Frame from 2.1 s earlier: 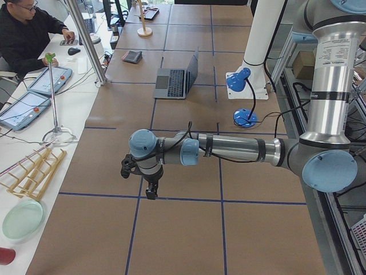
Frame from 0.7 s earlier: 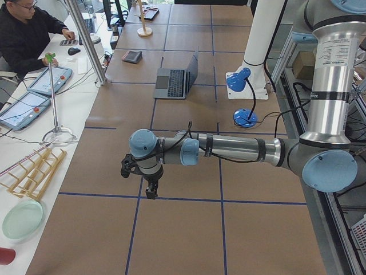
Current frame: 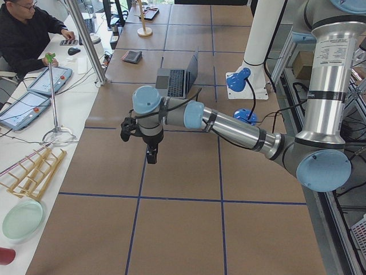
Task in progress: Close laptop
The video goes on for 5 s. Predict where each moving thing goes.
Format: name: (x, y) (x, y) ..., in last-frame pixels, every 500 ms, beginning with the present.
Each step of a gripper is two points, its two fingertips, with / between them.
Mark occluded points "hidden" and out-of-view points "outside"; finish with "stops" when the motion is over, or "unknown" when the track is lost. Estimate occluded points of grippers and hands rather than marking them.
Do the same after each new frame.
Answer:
robot's left gripper: (154, 162)/(158, 143) (168, 113)/(167, 97) (183, 76)/(180, 61) (198, 67)/(195, 55) (208, 62)/(208, 60) (211, 65)/(211, 65) (208, 69)/(208, 69) (203, 70)/(203, 69) (189, 70)/(189, 70) (176, 73)/(176, 73) (172, 74)/(172, 74)
robot's right gripper: outside outside (181, 5)/(183, 3) (190, 22)/(192, 20) (206, 37)/(206, 36) (211, 50)/(211, 50) (202, 56)/(202, 56) (193, 53)/(193, 53) (184, 49)/(184, 49) (177, 50)/(177, 50) (166, 59)/(166, 59)

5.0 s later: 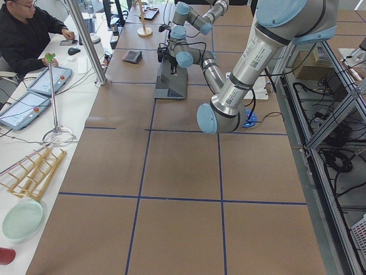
robot's left gripper: (172, 74)/(172, 74) (165, 79)/(165, 79) (162, 84)/(162, 84) (160, 89)/(160, 89) (161, 90)/(161, 90) (162, 91)/(162, 91) (157, 93)/(157, 85) (151, 107)/(152, 95) (145, 138)/(150, 124) (143, 173)/(149, 156) (152, 196)/(157, 177)
robot's right gripper: (166, 60)/(166, 60) (163, 63)/(163, 63) (162, 66)/(162, 66) (160, 64)/(160, 64) (157, 58)/(157, 58) (156, 53)/(156, 53) (157, 44)/(160, 42) (169, 31)/(171, 27) (181, 17)/(179, 11) (185, 6)/(183, 1) (186, 4)/outside

